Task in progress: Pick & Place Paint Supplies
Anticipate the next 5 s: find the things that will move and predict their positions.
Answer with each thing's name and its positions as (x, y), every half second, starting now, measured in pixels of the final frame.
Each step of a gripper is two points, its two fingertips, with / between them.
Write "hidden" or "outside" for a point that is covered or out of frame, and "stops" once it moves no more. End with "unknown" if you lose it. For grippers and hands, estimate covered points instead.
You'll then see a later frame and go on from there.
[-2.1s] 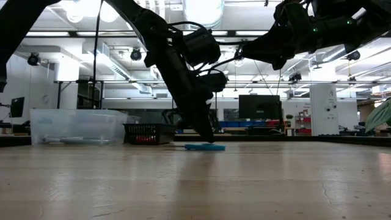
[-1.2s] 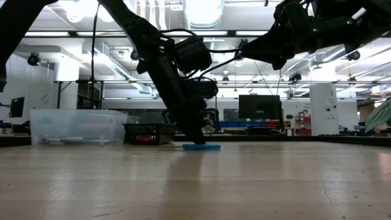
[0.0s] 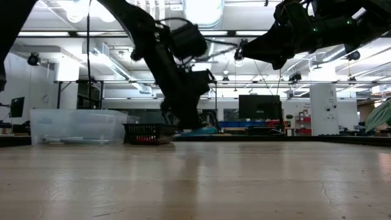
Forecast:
blue-handled scissors: (192, 133) (179, 112) (167, 107) (156, 122) (148, 132) stops
robot's left gripper: (200, 133)/(200, 133) (180, 94)/(180, 94) (161, 104)/(161, 104) (153, 119)/(153, 119) (148, 127)/(148, 127) (147, 127)/(151, 127) (152, 123)/(157, 123) (172, 89)/(176, 88) (193, 63)/(193, 63) (174, 35)/(174, 35) (114, 27)/(114, 27)

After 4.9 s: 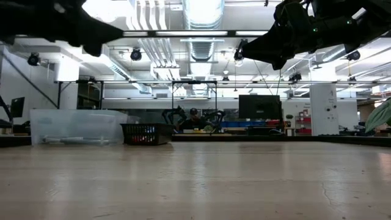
robot's left gripper: (126, 35)/(126, 35) (90, 23)/(90, 23) (92, 53)/(92, 53) (92, 57)/(92, 57) stops
robot's right gripper: (242, 49)/(242, 54) (242, 49)/(242, 54) (242, 49)/(242, 54) (242, 47)/(242, 53) (248, 44)/(246, 50) (288, 52)/(284, 59) (304, 53)/(298, 60) (310, 54)/(304, 60) (307, 69)/(302, 74) stops

